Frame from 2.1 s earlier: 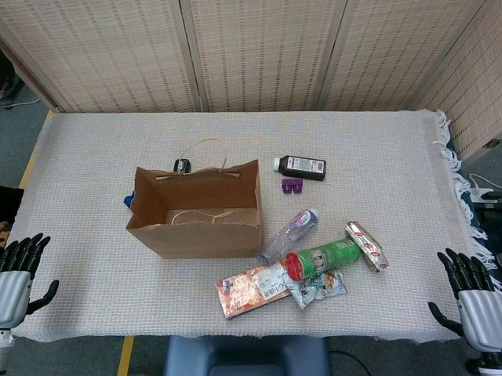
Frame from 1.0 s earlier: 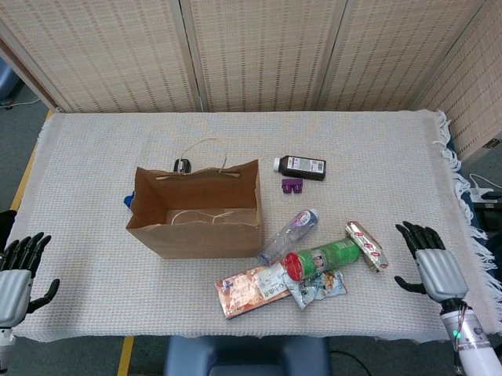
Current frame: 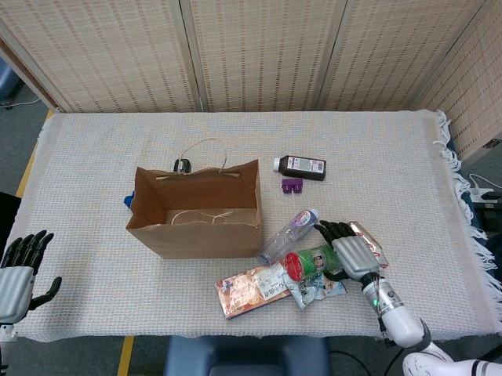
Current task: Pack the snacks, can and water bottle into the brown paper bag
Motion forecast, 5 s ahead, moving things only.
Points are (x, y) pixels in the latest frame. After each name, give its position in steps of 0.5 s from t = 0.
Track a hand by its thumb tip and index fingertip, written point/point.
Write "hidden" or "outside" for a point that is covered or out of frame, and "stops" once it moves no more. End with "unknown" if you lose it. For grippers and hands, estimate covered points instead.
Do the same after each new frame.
green can with red lid: (322, 258) (322, 258) (324, 251) (322, 211) (282, 166) (212, 166) (192, 180) (208, 181) (227, 192) (215, 221) (213, 230)
gold foil snack pack: (366, 246) (366, 246) (358, 249) (354, 251) stops
right robot hand: (325, 273)/(315, 226) (316, 280)/(305, 234) (322, 265)/(320, 235) (319, 228)/(321, 191) (280, 188)/(281, 142) (216, 187)/(215, 144) (193, 199)/(192, 155) (205, 199)/(204, 136) (220, 197)/(223, 131) (253, 204)/(256, 137) (369, 236)/(376, 178)

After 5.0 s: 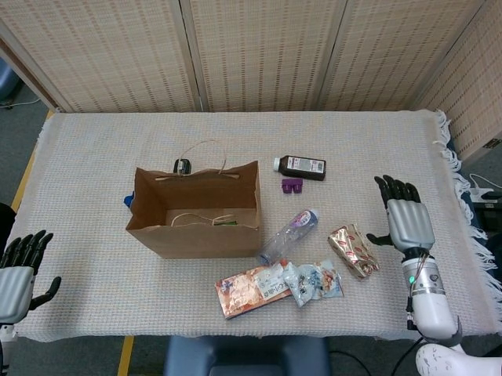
gold foil snack pack: (354, 251) (353, 251) (353, 249) (357, 238) (365, 216) (334, 171) (266, 159) (223, 183) (213, 194) (211, 203) (211, 204)
right robot hand: (369, 236)/(376, 178) (369, 270)/(371, 219) (354, 271)/(355, 228) (365, 255)/(364, 232) (375, 229)/(375, 205) (346, 182)/(347, 159) (284, 170)/(281, 145) (242, 193)/(238, 170) (237, 197)/(234, 162) (243, 197)/(243, 142) (319, 192)/(327, 134)

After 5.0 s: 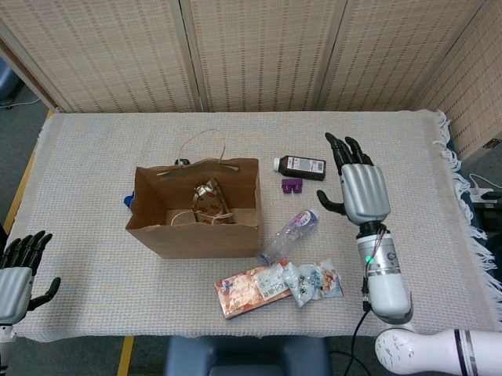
clear plastic water bottle: (288, 237) (288, 237) (288, 237) (288, 237) (296, 233) (315, 203) (290, 172) (222, 190) (213, 192) (228, 185) (239, 203)
right robot hand: (319, 192)/(327, 134) (341, 237)/(328, 185) (307, 251)/(288, 206) (293, 255)/(274, 212) (304, 247)/(293, 217) (319, 220)/(311, 184) (296, 195)/(280, 149) (230, 211)/(213, 167) (217, 210)/(206, 165) (231, 198)/(230, 141) (278, 215)/(275, 157)

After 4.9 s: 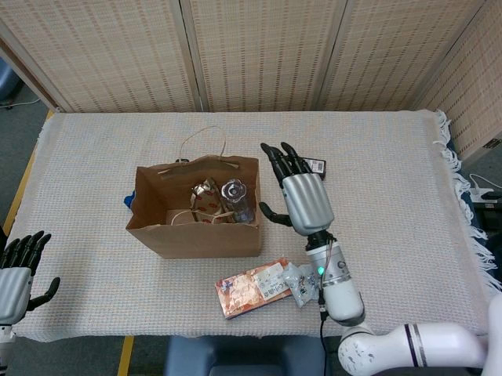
clear plastic water bottle: (238, 202) (245, 204) (246, 204) (246, 204) (246, 204) (246, 204) (246, 204) (246, 202) (246, 196) stops
light blue snack bag: (313, 283) (313, 283) (313, 283) (312, 283) (323, 255) (335, 198) (288, 165) (232, 176) (219, 197) (222, 214) (222, 212)
right robot hand: (261, 204)/(262, 145) (345, 255)/(329, 203) (335, 295)/(309, 248) (322, 299)/(301, 259) (326, 266)/(322, 235) (331, 212)/(342, 176) (285, 182)/(302, 143) (237, 185)/(244, 144) (236, 185)/(239, 135) (254, 193)/(254, 137) (320, 231)/(304, 183)

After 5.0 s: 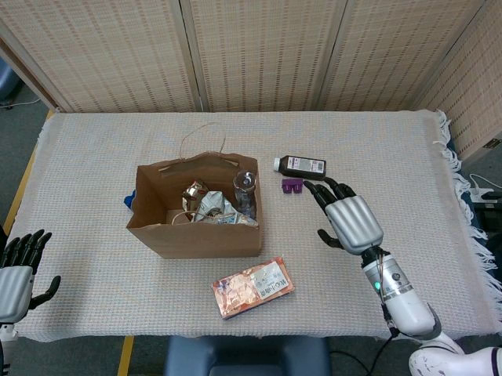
orange snack box: (253, 287) (253, 287) (253, 287) (253, 287) (253, 287) (255, 293) (312, 251) (326, 198) (267, 170) (210, 166) (196, 169)
right robot hand: (320, 231)/(304, 183) (320, 295)/(285, 255) (293, 312)/(258, 272) (278, 306)/(249, 265) (264, 305)/(239, 264) (268, 309)/(249, 270) (321, 274)/(310, 227) (331, 228)/(330, 171) (276, 201)/(274, 143) (220, 197)/(218, 141) (201, 198)/(200, 139)

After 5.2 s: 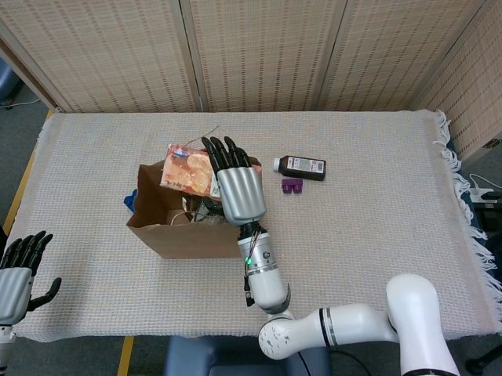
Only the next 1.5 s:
orange snack box: (202, 172) (194, 217) (191, 221) (191, 221)
right robot hand: (204, 199)/(203, 139) (259, 208)/(257, 150) (369, 246)/(372, 194) (428, 280)/(435, 232)

